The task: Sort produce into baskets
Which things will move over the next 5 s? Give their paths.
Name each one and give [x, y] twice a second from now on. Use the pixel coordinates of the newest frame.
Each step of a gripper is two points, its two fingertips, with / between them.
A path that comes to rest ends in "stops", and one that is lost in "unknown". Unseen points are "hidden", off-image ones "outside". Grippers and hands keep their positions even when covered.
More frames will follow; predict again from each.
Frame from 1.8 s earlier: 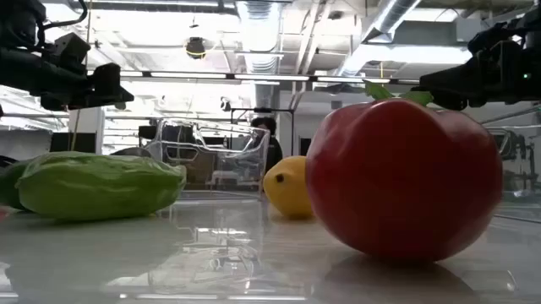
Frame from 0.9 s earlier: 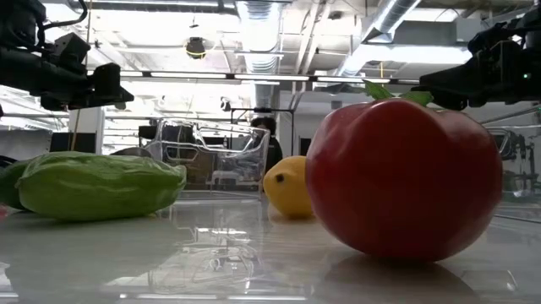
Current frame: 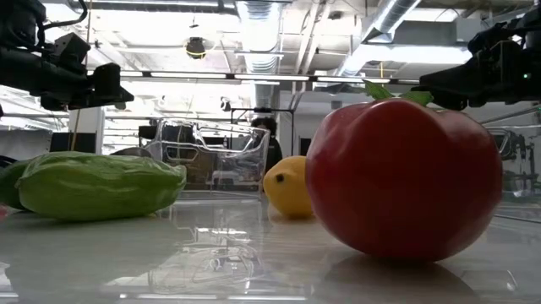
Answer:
robot's left gripper: [116, 103]/[133, 101] [116, 103]/[133, 101] [115, 103]/[133, 101] [116, 103]/[133, 101] [116, 103]/[133, 101] [117, 106]/[134, 97] [127, 106]/[141, 92] [129, 106]/[142, 91] [134, 97]/[127, 77] [133, 61]/[116, 29] [98, 59]/[75, 30]

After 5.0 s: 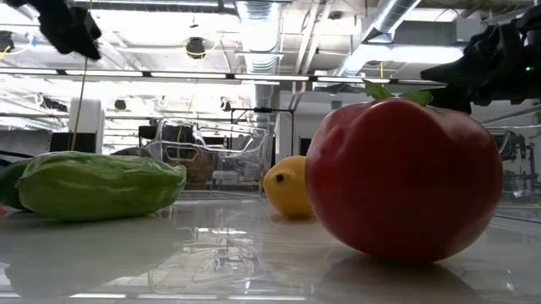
small yellow lemon: hidden hidden hidden hidden hidden hidden [124, 104] [158, 146] [184, 179] [180, 178] [179, 178]
robot's left gripper: [98, 59]/[75, 30] [128, 89]/[117, 77] [102, 111]/[79, 96] [88, 151]/[54, 149] [78, 183]/[29, 193] [47, 169]/[14, 172] [138, 100]/[128, 106] [177, 111]/[171, 116] [151, 103]/[138, 104] [108, 142]/[100, 142] [132, 145]/[126, 144]
robot's right gripper: [420, 75]/[411, 96] [404, 65]/[399, 87] [392, 74]/[388, 95] [390, 76]/[387, 97] [391, 76]/[387, 97] stops

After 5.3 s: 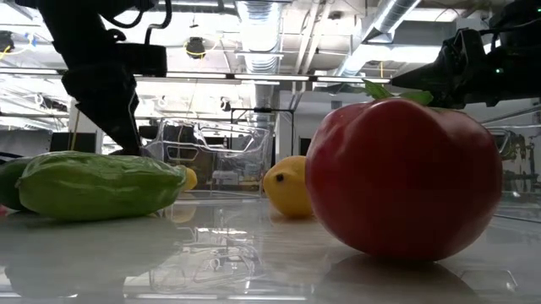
dark brown avocado: [131, 174] [128, 174] [116, 147] [168, 161] [204, 170] [215, 172] [223, 173] stops
dark green avocado: [28, 184] [28, 184] [28, 184] [28, 184] [28, 184] [28, 184] [28, 184] [28, 184] [28, 184] [28, 183] [71, 179]
robot's left gripper: [139, 151]/[135, 155] [133, 167]/[124, 175] [126, 134]/[116, 137] [193, 72]/[195, 79] [172, 67]/[159, 53] [67, 105]/[2, 82] [67, 152]/[0, 140] [69, 157]/[11, 150] [58, 175]/outside [39, 202]/outside [102, 113]/[85, 121]

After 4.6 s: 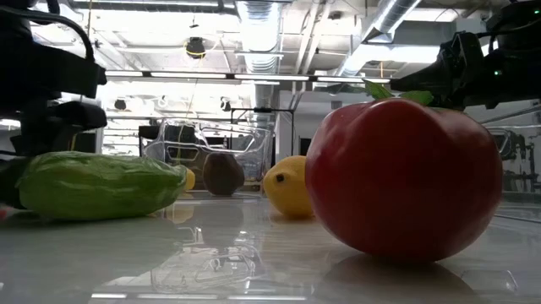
dark green avocado: [28, 182] [82, 178] [136, 175] [189, 171] stops
large yellow lemon: hidden hidden hidden hidden hidden hidden hidden hidden [138, 161] [162, 169] [186, 177]
robot's left gripper: [41, 198]/outside [130, 97]/[121, 106] [168, 109]/[163, 121] [152, 96]/[141, 100] [121, 118]/[92, 111] [117, 142]/[73, 136] [139, 158]/[118, 164] [130, 182]/[109, 187] [129, 141]/[117, 142] [176, 78]/[174, 76] [154, 87]/[148, 81]

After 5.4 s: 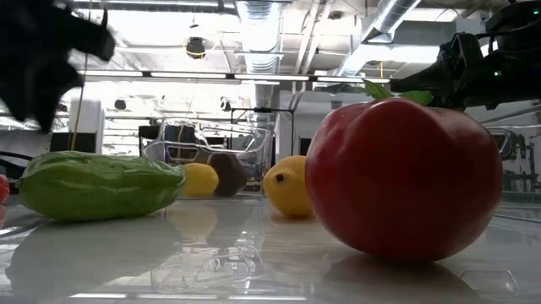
red strawberry: [2, 189] [4, 189] [27, 177] [75, 146] [124, 115] [170, 112] [186, 133] hidden hidden hidden hidden
robot's left gripper: [42, 132]/[15, 125] outside [27, 190]/outside [12, 193]/outside [103, 129]/[93, 135] [185, 103]/[182, 111] [214, 98]/[210, 110] [219, 18]/[222, 10] outside outside outside
robot's right gripper: [389, 86]/[386, 106] [389, 86]/[386, 106] [389, 86]/[386, 106] [389, 86]/[386, 106] [388, 86]/[386, 106] [389, 89]/[387, 108] [379, 92]/[381, 109] [326, 96]/[333, 101] [284, 134]/[291, 132] [290, 162]/[293, 159] [294, 188]/[296, 181]

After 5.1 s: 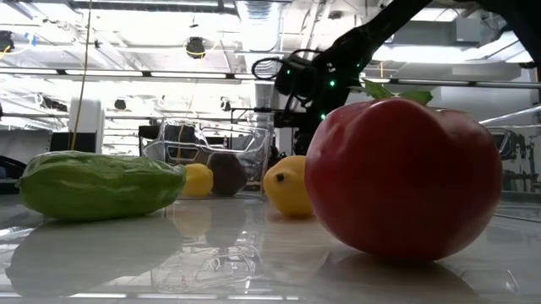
round orange produce: hidden [301, 160] [400, 74] hidden hidden hidden hidden hidden hidden hidden hidden
robot's right gripper: [292, 184]/[295, 177] [305, 164]/[307, 160] [415, 63]/[416, 76] [468, 42]/[463, 59] [431, 68]/[433, 77] [370, 106]/[383, 104] [336, 148]/[354, 149] [324, 193]/[345, 188] [340, 193]/[348, 190] [356, 132]/[362, 133] [497, 26]/[496, 44]

